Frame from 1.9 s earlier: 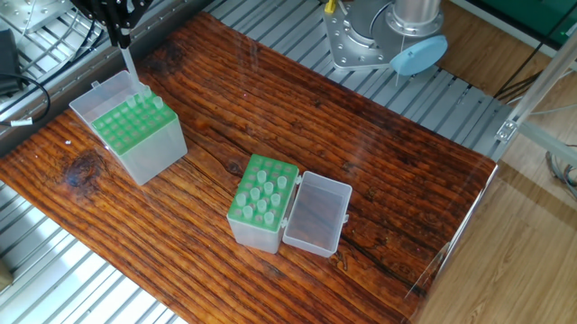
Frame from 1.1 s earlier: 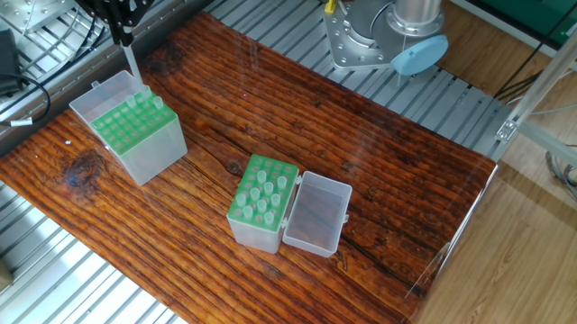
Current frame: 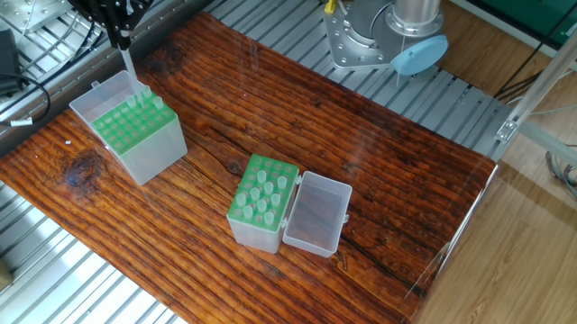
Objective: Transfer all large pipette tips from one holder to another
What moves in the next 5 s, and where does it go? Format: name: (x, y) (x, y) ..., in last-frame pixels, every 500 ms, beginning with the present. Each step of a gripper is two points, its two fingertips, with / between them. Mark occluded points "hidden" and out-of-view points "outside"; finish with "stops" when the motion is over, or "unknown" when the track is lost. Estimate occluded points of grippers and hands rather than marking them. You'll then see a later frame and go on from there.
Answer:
large clear pipette tip: (130, 69) (132, 67) (134, 66) (134, 68) (132, 71) (133, 76) (135, 79) (151, 120) stops
gripper: (128, 48)/(123, 47) (128, 45)/(124, 44) (129, 44)/(124, 43) (130, 46)/(125, 45) (128, 48)/(123, 47) (130, 55)/(124, 54) (132, 59)/(123, 57) (138, 60)/(118, 57) (140, 60)/(120, 57) (153, 75)/(136, 71) (173, 77)/(157, 73)

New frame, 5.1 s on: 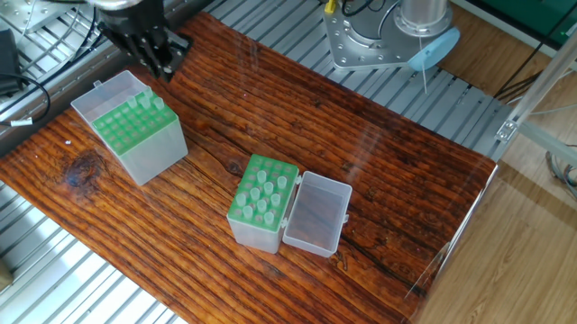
gripper: (173, 77)/(160, 73) (167, 83)/(155, 79) (167, 87)/(154, 82) (188, 96)/(176, 90) (228, 115)/(214, 107) (251, 144)/(239, 135) (253, 161)/(239, 153) (266, 164)/(250, 159) (269, 165)/(251, 161) (267, 173)/(248, 169) (275, 171)/(257, 167)

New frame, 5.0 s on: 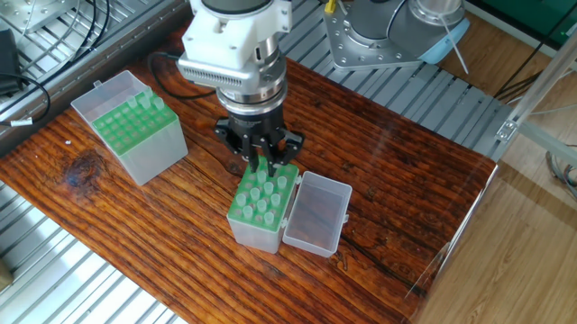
gripper: (276, 171)/(257, 167) (272, 168)/(254, 164) (236, 153)/(218, 147) (208, 147)/(186, 140) (199, 157)/(181, 151) (195, 152)/(187, 150) (206, 157)/(186, 155) (249, 178)/(229, 176) (279, 186)/(263, 184) (279, 181)/(262, 178) (280, 188)/(263, 185)

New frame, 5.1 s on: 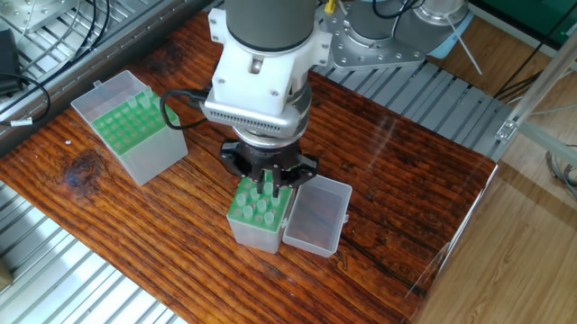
gripper: (281, 188)/(263, 185) (281, 175)/(264, 171) (268, 177)/(251, 173) (272, 170)/(252, 166) (275, 170)/(256, 166) (272, 171)/(254, 167) (273, 174)/(255, 170) (276, 173)/(258, 169) stops

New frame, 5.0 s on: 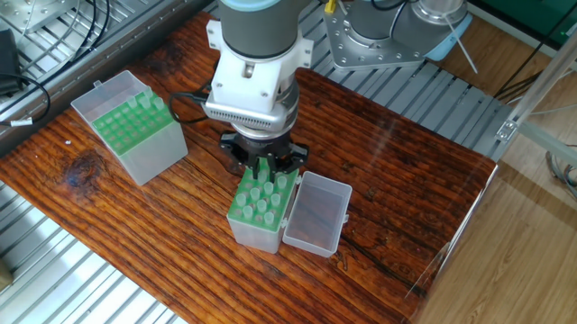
large clear pipette tip: (262, 191) (262, 191) (262, 191) (262, 190) (264, 189) (265, 181) (269, 162) (282, 146) (292, 139) (304, 129) (317, 118)
clear tip box with green rack: (287, 206) (287, 206) (287, 206) (287, 206) (288, 206) (287, 208) (284, 207) (277, 205) (274, 194) (275, 180) (280, 175)
gripper: (276, 176)/(258, 173) (275, 177)/(258, 174) (271, 178)/(257, 176) (268, 179)/(261, 178) (267, 176)/(265, 175) (269, 167)/(267, 167) (269, 148)/(268, 148) (281, 127)/(281, 127) (295, 114)/(294, 114) (308, 105)/(307, 105) (321, 94)/(319, 94)

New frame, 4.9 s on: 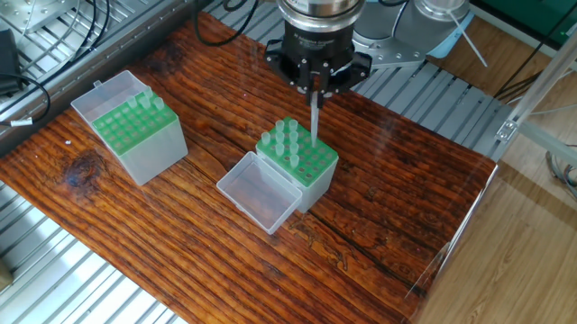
large clear pipette tip: (315, 119) (326, 113) (303, 84) (267, 73) (248, 76) (240, 87) (215, 98) (172, 114) (167, 123) (150, 125) (136, 106)
gripper: (317, 96)/(316, 96) (329, 92)/(328, 92) (315, 80)/(314, 80) (282, 61)/(282, 61) (248, 63)/(247, 63) (248, 75)/(248, 75) (230, 82)/(229, 82) (181, 92)/(180, 92) (168, 97)/(167, 97) (153, 101)/(152, 101) (127, 77)/(127, 77)

